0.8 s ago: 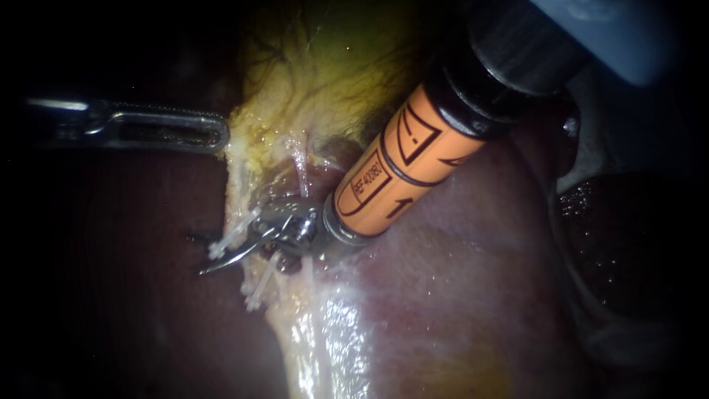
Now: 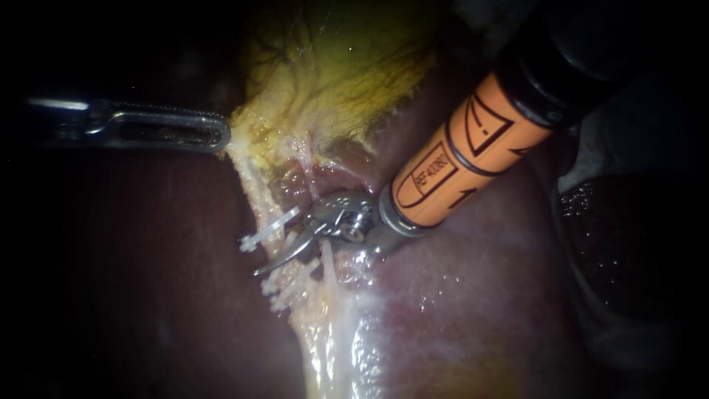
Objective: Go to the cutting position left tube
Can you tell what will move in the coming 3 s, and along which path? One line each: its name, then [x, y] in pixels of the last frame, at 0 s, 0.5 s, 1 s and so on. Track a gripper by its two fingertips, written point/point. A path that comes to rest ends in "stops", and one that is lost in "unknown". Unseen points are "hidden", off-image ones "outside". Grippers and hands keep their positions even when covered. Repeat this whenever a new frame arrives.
right gripper: [253, 275]/[243, 241] [266, 260]/[258, 229] [261, 255]/[256, 226] [256, 249]/[255, 223] [245, 264]/[234, 236] [236, 280]/[217, 250] [234, 294]/[211, 265]

